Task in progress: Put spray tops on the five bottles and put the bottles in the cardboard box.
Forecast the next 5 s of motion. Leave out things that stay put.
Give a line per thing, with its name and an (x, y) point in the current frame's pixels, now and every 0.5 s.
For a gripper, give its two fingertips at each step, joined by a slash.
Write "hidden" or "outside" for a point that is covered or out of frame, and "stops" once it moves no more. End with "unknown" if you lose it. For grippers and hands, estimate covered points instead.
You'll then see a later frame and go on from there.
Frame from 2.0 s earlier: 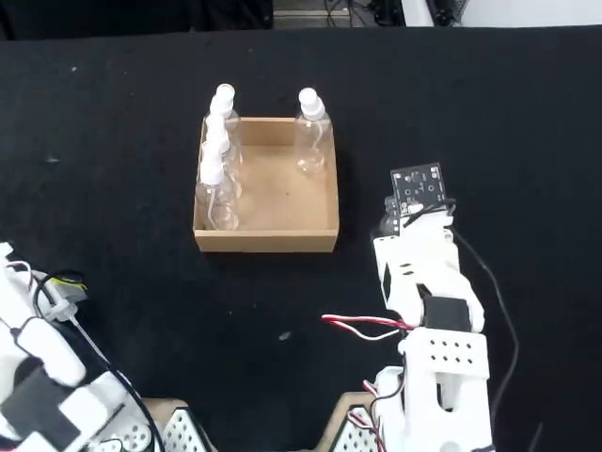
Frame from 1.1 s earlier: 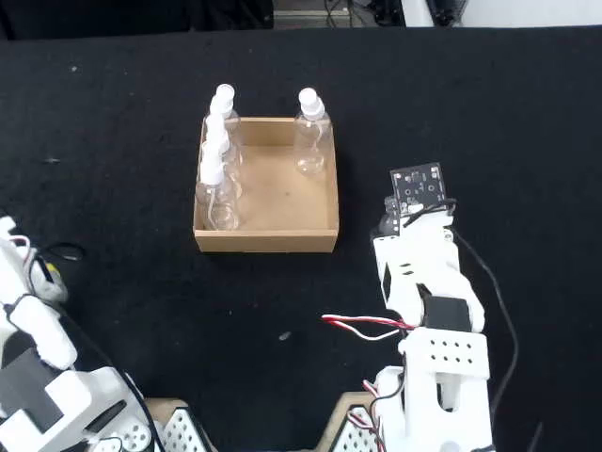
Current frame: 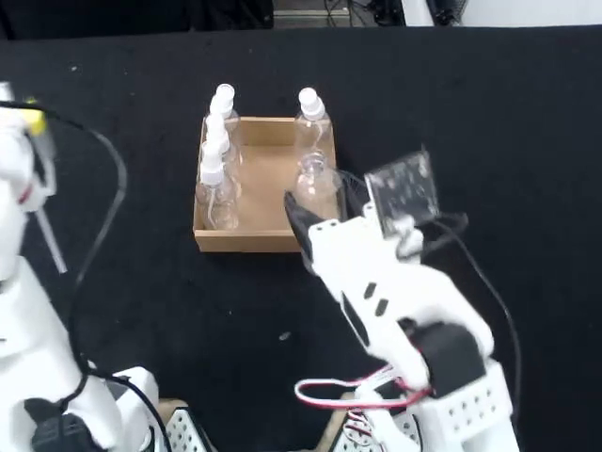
clear plastic bottle: (316, 198) (321, 222) (320, 224) (320, 224) (320, 224) (321, 219) (318, 213) (316, 210) (341, 201) (373, 191) (373, 161)
white spray top: (21, 155) (192, 36) (300, 38) (308, 71) (335, 75) (348, 81) (343, 107) (326, 139) (351, 143) (388, 138) (386, 99)
left gripper: (0, 102)/(34, 100) (181, 14)/(229, 26) (291, 3)/(340, 25) (299, 40)/(349, 64) (328, 44)/(375, 67) (342, 50)/(386, 73) (340, 80)/(378, 102) (321, 100)/(375, 132) (215, 130)/(277, 141) (87, 162)/(155, 144) (80, 203)/(141, 177)
right gripper: (287, 192)/(337, 170) (291, 206)/(338, 183) (290, 209)/(338, 186) (290, 209)/(338, 186) (289, 210)/(338, 187) (290, 212)/(345, 180) (292, 213)/(352, 173) (292, 212)/(353, 171) (316, 193)/(377, 163) (346, 170)/(407, 153) (350, 132)/(403, 121)

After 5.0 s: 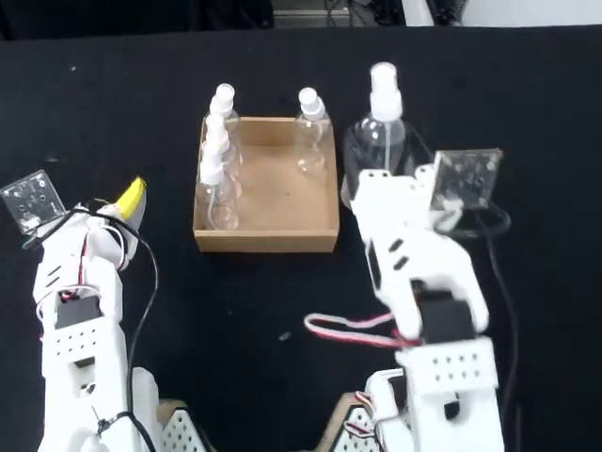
clear plastic bottle: (373, 161) (331, 162) (322, 167) (317, 164) (313, 166) (313, 173) (315, 179) (316, 185) (317, 195) stops
white spray top: (386, 99) (338, 113) (326, 120) (319, 118) (316, 123) (316, 132) (318, 139) (320, 146) (321, 157) stops
left gripper: (80, 203)/(141, 177) (89, 221)/(149, 198) (91, 222)/(149, 198) (96, 222)/(154, 198) stops
right gripper: (350, 132)/(403, 121) (308, 140)/(356, 131) (300, 148)/(343, 139) (294, 144)/(336, 135) (290, 146)/(333, 136) (291, 154)/(333, 144) (292, 161)/(335, 150) (294, 168)/(336, 157) (295, 177)/(336, 168) stops

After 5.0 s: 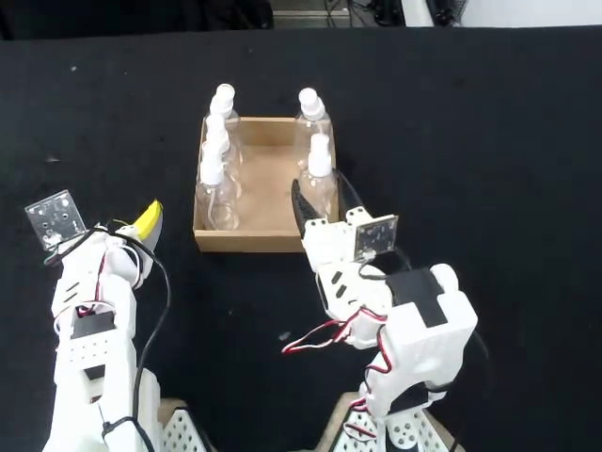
white spray top: (320, 159) (312, 163) (320, 161) (327, 167) (323, 170) (322, 171) stops
right gripper: (294, 179)/(335, 169) (290, 183)/(328, 170) (295, 181)/(336, 168) (299, 183)/(341, 169) (297, 187)/(352, 172) (297, 190)/(366, 175) (299, 193)/(374, 179) (298, 197)/(372, 182) (300, 196)/(376, 181) (302, 193)/(379, 179) (305, 186)/(385, 170)

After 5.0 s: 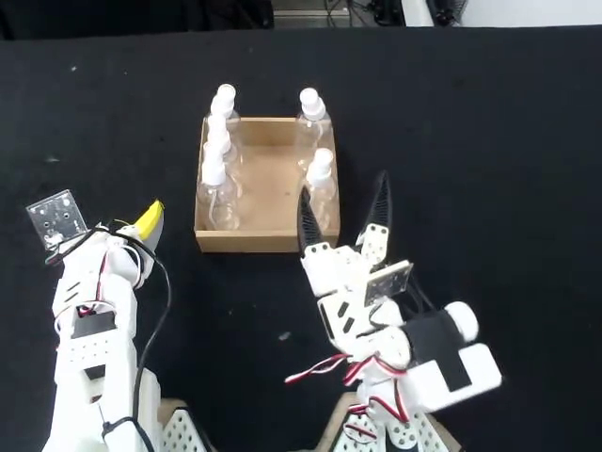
left gripper: (102, 224)/(159, 200) (102, 224)/(159, 200) (102, 224)/(134, 210) (111, 225)/(125, 218) (126, 226)/(139, 220) (142, 227)/(152, 223) (140, 270)/(150, 269) (140, 281)/(149, 281) stops
right gripper: (305, 186)/(385, 170) (311, 165)/(366, 148) (327, 150)/(354, 141) (347, 165)/(361, 164) (364, 199)/(375, 199) (380, 233)/(390, 234) (391, 288)/(400, 289) (390, 302)/(399, 302) (371, 307)/(380, 305) stops

